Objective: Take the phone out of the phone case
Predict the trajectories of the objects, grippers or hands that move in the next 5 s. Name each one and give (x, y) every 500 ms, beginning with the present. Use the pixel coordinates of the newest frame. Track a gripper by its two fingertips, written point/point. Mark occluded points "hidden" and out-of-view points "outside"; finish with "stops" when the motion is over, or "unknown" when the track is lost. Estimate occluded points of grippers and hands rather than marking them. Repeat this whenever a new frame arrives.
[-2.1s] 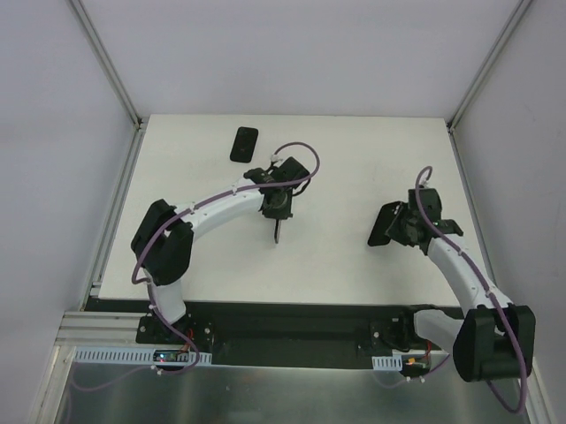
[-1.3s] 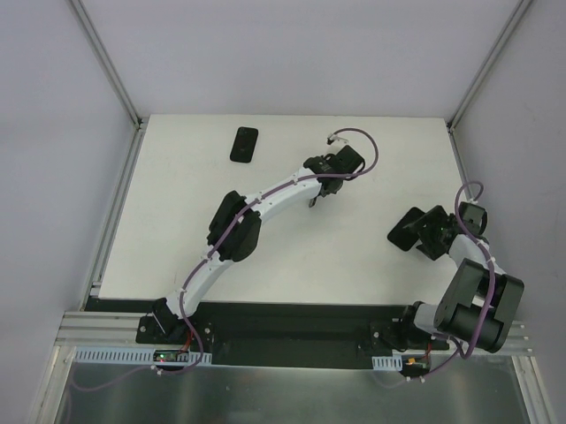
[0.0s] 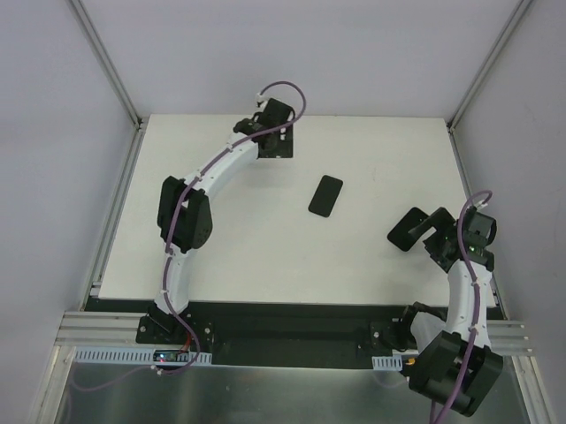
teal phone with black screen: (244, 145) (244, 145) (244, 145) (244, 145) (244, 145) (245, 155) (251, 184) (261, 221) (268, 228) stops
black phone case: (244, 145) (244, 145) (244, 145) (244, 145) (244, 145) (245, 155) (251, 184) (261, 221) (268, 228) stops
robot's left gripper: (255, 154)/(284, 155) (244, 163)/(270, 170) (228, 154)/(254, 156) (232, 156)/(258, 158) (233, 155)/(254, 155) (234, 160)/(253, 160) (240, 201)/(261, 200) (250, 235)/(272, 234) (255, 238)/(277, 237) stops
robot's right gripper: (411, 231)/(431, 254) (405, 231)/(426, 252) (400, 230)/(422, 251) (395, 228)/(418, 247) (395, 227)/(418, 245) (394, 227)/(416, 246) (394, 223)/(416, 242) (348, 221)/(370, 236) (298, 222)/(314, 236) (277, 218)/(282, 225) (277, 219)/(278, 220)

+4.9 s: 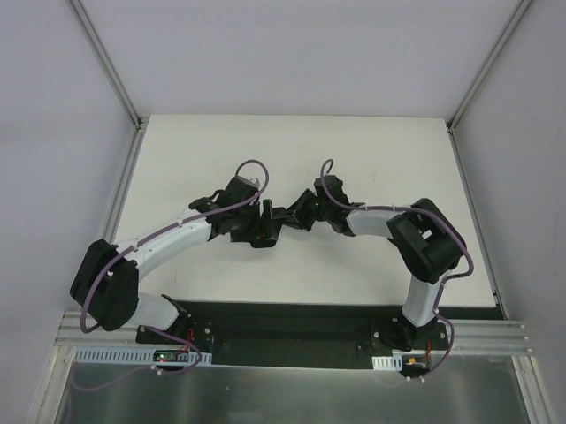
teal phone with black screen: (269, 227) (280, 234) (283, 235) (287, 235) hidden (283, 232) (271, 221) (288, 214) (296, 208) stops
black phone case: (269, 227) (280, 234) (283, 235) (287, 235) hidden (283, 232) (271, 221) (288, 214) (296, 208) stops
robot's left gripper: (256, 239)/(277, 237) (252, 233)/(281, 234) (268, 237)/(295, 245) (276, 240)/(297, 251) (284, 236)/(287, 238) (280, 238)/(282, 239) (266, 223)/(268, 223) (284, 217)/(285, 216) (290, 210)/(290, 209) (288, 212)/(288, 211) (286, 216)/(289, 209)
robot's right gripper: (277, 219)/(277, 220) (288, 224)/(289, 225) (290, 225)/(292, 225) (292, 223)/(293, 224) (293, 219)/(295, 220) (284, 214)/(308, 226) (323, 203)/(347, 216) (317, 211)/(332, 225) (309, 197)/(316, 211) (306, 191)/(305, 195) (302, 190)/(301, 191)

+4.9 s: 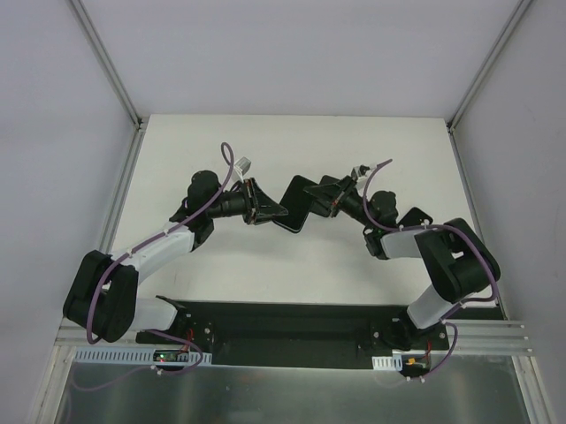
teal phone with black screen: (295, 204) (290, 211) (288, 218) (286, 213) (283, 208) stops
black phone case: (295, 204) (290, 211) (288, 218) (286, 213) (283, 208) stops
robot's left gripper: (286, 214)/(288, 211) (287, 214)/(290, 206) (289, 211)/(290, 209) (285, 204)/(286, 203) (282, 198)/(282, 197) stops
robot's right gripper: (304, 189)/(304, 190) (295, 194)/(295, 195) (289, 200)/(289, 200) (293, 201)/(305, 208) (307, 230)/(326, 234) (302, 231)/(322, 235) (298, 228)/(318, 231) (304, 221)/(326, 226) (302, 224)/(324, 229) stops

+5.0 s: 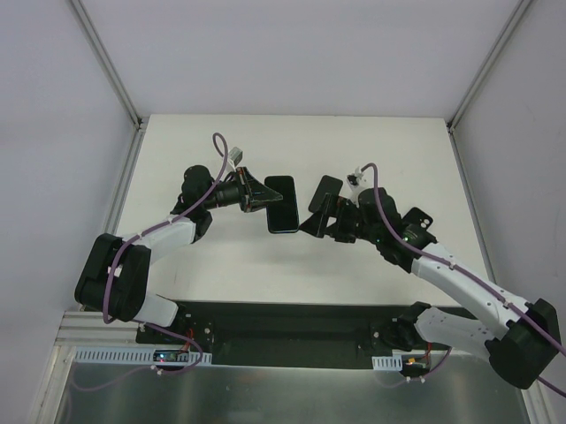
teal phone with black screen: (281, 204) (280, 203) (277, 199) (273, 195) (270, 190) (265, 188) (265, 191) (271, 196) (308, 205) (317, 233) (307, 236)
black phone case: (281, 204) (280, 203) (277, 199) (273, 195) (270, 190) (265, 188) (265, 191) (271, 196) (308, 205) (317, 233) (307, 236)
robot's left gripper: (282, 197)/(282, 196) (280, 196)/(280, 195) (278, 195)/(278, 194) (276, 188)/(276, 186) (273, 183)/(273, 182) (267, 181)/(267, 179) (268, 184)/(268, 183) (274, 198)/(275, 192) (273, 220)/(286, 210) (282, 243)/(303, 240) (289, 253)/(310, 251)
robot's right gripper: (301, 227)/(323, 231) (298, 226)/(320, 230) (291, 226)/(311, 230) (280, 218)/(294, 226) (276, 211)/(285, 221) (268, 207)/(277, 217) (270, 210)/(272, 213) (274, 213)/(275, 213) (315, 219)/(316, 219) (322, 248)/(323, 248) (312, 251)/(313, 251)

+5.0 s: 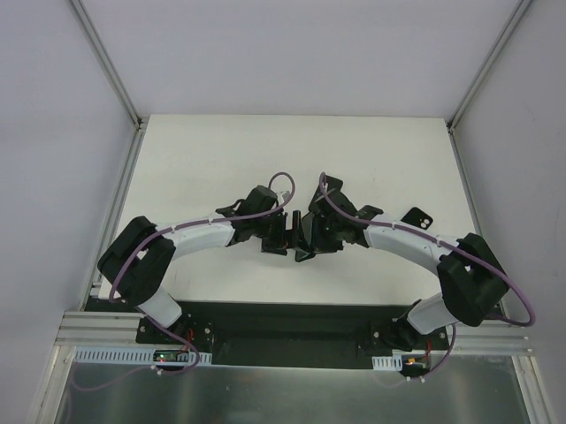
robot's left gripper: (289, 253)/(310, 250) (291, 245)/(309, 242) (291, 242)/(310, 241) (294, 245)/(312, 242) (284, 249)/(296, 243) (278, 253)/(288, 247) (293, 251)/(303, 246) (299, 252)/(308, 247) (298, 255)/(306, 250) (287, 261)/(297, 255) (280, 269)/(290, 265)
robot's right gripper: (311, 251)/(312, 251) (309, 251)/(310, 251) (313, 252)/(314, 252) (318, 254)/(319, 253) (311, 254)/(312, 254) (313, 254)/(314, 253) (315, 253)/(316, 252) (312, 253)/(313, 253) (306, 259)/(307, 259) (300, 258)/(301, 258) (299, 258)/(300, 258)

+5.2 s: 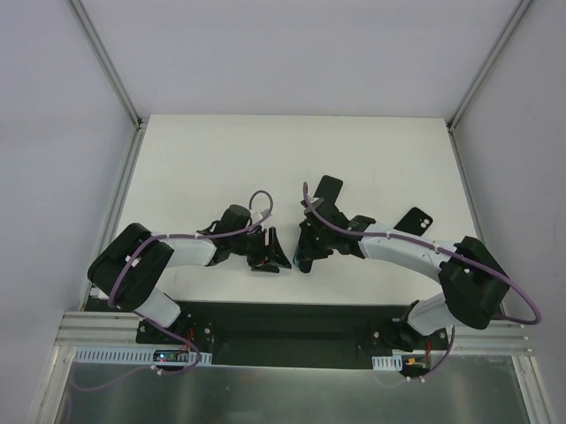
teal phone with black screen: (302, 246) (303, 246) (304, 246) (305, 246) (300, 242) (278, 225) (254, 204) (243, 195) stops
black phone case: (305, 247) (305, 247) (306, 247) (308, 247) (314, 245) (337, 236) (364, 207) (376, 190) (378, 197) stops
robot's left gripper: (281, 270)/(291, 266) (288, 262)/(298, 259) (294, 261)/(299, 259) (301, 261)/(304, 261) (303, 261)/(304, 260) (280, 249)/(281, 249) (250, 205)/(252, 205) (236, 200)/(237, 200) (239, 202)/(253, 206) (245, 196)/(270, 199) (218, 221)/(243, 222)
robot's right gripper: (300, 257)/(301, 257) (300, 257)/(301, 257) (302, 258)/(303, 258) (306, 258)/(307, 258) (310, 258)/(311, 258) (344, 256)/(345, 256) (376, 213)/(377, 213) (367, 191)/(389, 207) (385, 189)/(410, 204) (400, 209)/(430, 223) (406, 235)/(436, 250)

